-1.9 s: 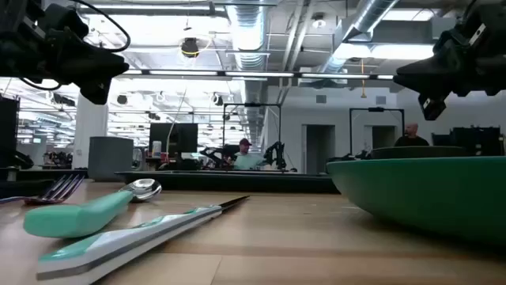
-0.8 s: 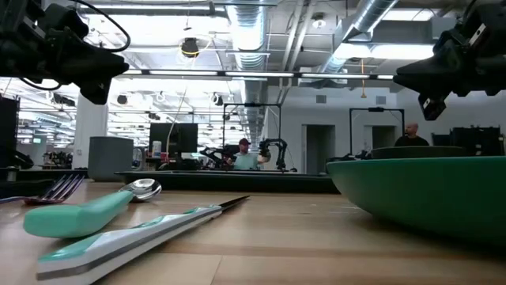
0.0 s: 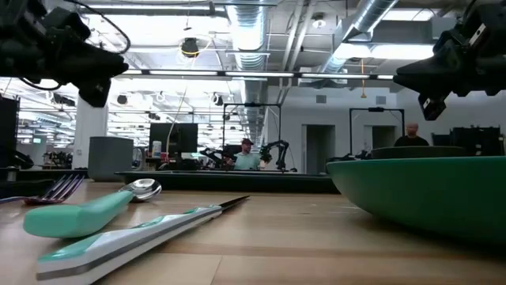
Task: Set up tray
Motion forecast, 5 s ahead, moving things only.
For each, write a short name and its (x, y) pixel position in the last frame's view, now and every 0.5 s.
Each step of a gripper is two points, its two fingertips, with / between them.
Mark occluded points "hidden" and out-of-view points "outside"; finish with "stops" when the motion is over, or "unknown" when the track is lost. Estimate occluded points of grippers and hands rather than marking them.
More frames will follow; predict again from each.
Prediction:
gray mug: (113, 159) (113, 159) (113, 159) (113, 159) (113, 159) (111, 159) (109, 153) (161, 122) (254, 104) (276, 137) (273, 140)
robot's left gripper: (126, 69)/(123, 64) (132, 75)/(132, 68) (135, 6)/outside (132, 84)/(135, 86) (118, 125)/(121, 129) (103, 144)/(106, 146) (100, 153)/(101, 154) (179, 112)/(179, 112) (264, 96)/(264, 96) (281, 129)/(281, 129) (280, 132)/(280, 132)

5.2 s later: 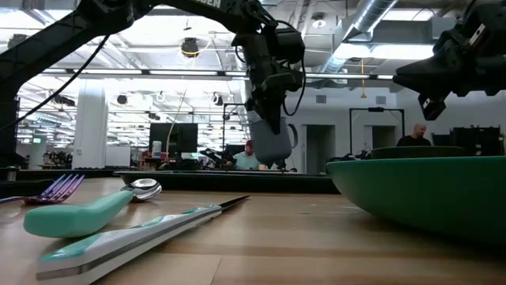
gray mug: (272, 141) (278, 127) (281, 114) (283, 93) (287, 84) (292, 81) (282, 88) (294, 82) (297, 79) (300, 78) (296, 94)
robot's left gripper: (276, 133)/(276, 133) (286, 116)/(286, 116) (289, 101)/(289, 101) (287, 75)/(287, 75) (297, 68)/(297, 68) (301, 66)/(301, 66) (289, 74)/(289, 74) (302, 64)/(302, 64) (305, 62)/(305, 62) (302, 67)/(303, 66) (284, 78)/(290, 76)
robot's right gripper: (397, 75)/(394, 80) (390, 48)/(389, 55) (378, 45)/(377, 50) (331, 65)/(333, 66) (317, 74)/(319, 75) (317, 74)/(320, 76) (316, 73)/(319, 74) (315, 72)/(318, 73) (316, 73)/(318, 73) (318, 75)/(318, 75) (315, 94)/(315, 94)

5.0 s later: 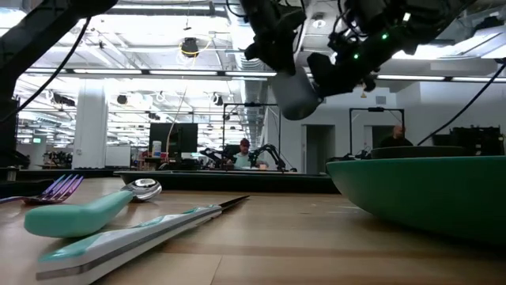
gray mug: (296, 94) (314, 123) (311, 129) (308, 135) (304, 142) (293, 133) (287, 130) (282, 127) (275, 125) (263, 123) (266, 125)
robot's left gripper: (284, 78)/(290, 76) (264, 73)/(270, 71) (260, 71)/(265, 69) (260, 71)/(264, 70) (260, 71)/(264, 70) (258, 102)/(258, 103) (270, 105)/(266, 107) (268, 113)/(264, 114) (266, 116)/(265, 116) (254, 119)/(254, 119) (257, 118)/(257, 118)
robot's right gripper: (315, 94)/(315, 94) (338, 123)/(339, 123) (348, 139)/(348, 139) (338, 142)/(339, 142) (329, 137)/(330, 137) (317, 127)/(318, 127) (312, 127)/(312, 127) (302, 119)/(303, 119) (302, 118)/(302, 118) (297, 104)/(301, 104) (308, 54)/(312, 55)

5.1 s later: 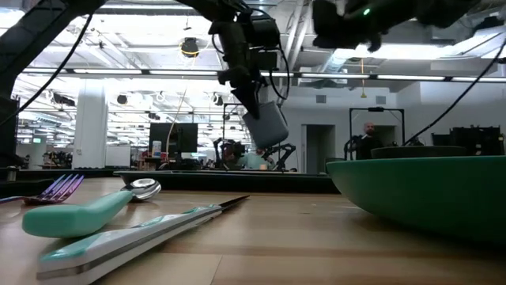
gray mug: (266, 125) (259, 128) (228, 136) (202, 143) (199, 148) (197, 154) (195, 158) stops
robot's left gripper: (258, 118)/(258, 118) (256, 118)/(256, 118) (236, 122)/(236, 122) (201, 134)/(201, 134) (194, 147)/(194, 147) (197, 150)/(198, 150) (198, 150)/(199, 150) (206, 138)/(208, 138) (218, 83)/(220, 82) (222, 4)/(224, 1) (223, 4)/outside
robot's right gripper: (313, 44)/(318, 45) (318, 25)/(322, 27) (312, 32)/(316, 34) (311, 32)/(315, 34) (312, 34)/(315, 37) (311, 37)/(314, 39) (311, 37)/(314, 39) (311, 37)/(314, 39) (309, 41)/(312, 43) (337, 42)/(339, 46) (390, 50)/(391, 55)

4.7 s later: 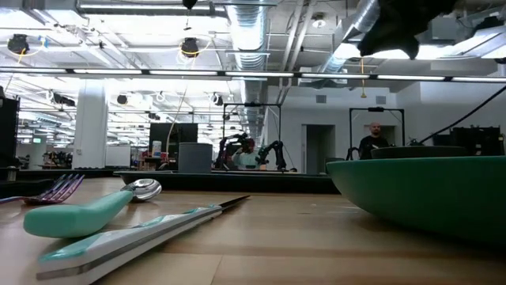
robot's left gripper: outside (207, 5)/outside (180, 26)/(180, 21) (169, 19)/(167, 11) (146, 35)/(144, 26) (142, 35)/(140, 26) (144, 36)/(142, 27) (146, 40)/(145, 31) stops
robot's right gripper: (358, 50)/(359, 54) (415, 63)/(416, 67) (427, 57)/(428, 62) (437, 86)/(439, 91) (476, 117)/(476, 121) outside/(503, 135) (494, 130)/(488, 139) (457, 110)/(453, 124) (492, 135)/(490, 141) outside outside

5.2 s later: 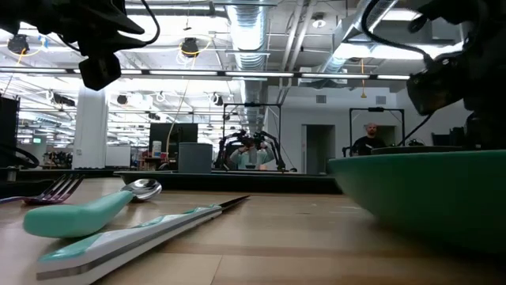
green plate: (482, 196) (396, 148) (310, 100) (297, 136) (296, 159) (292, 167) (292, 173) stops
robot's left gripper: (145, 43)/(144, 34) (146, 43)/(144, 34) (146, 43)/(145, 34) (146, 43)/(145, 34) (147, 45)/(147, 36) (148, 45)/(147, 36) (148, 46)/(148, 37) (148, 48)/(148, 39) (146, 53)/(146, 44) (145, 55)/(144, 47) (144, 56)/(144, 48)
robot's right gripper: outside (469, 149)/(469, 149) (359, 109)/(359, 109) (348, 126)/(348, 126) (346, 154)/(346, 154) (343, 152)/(345, 153) (336, 140)/(336, 140) (355, 96)/(356, 97) (389, 71)/(392, 73) (390, 92)/(399, 94) (387, 134)/(391, 131)

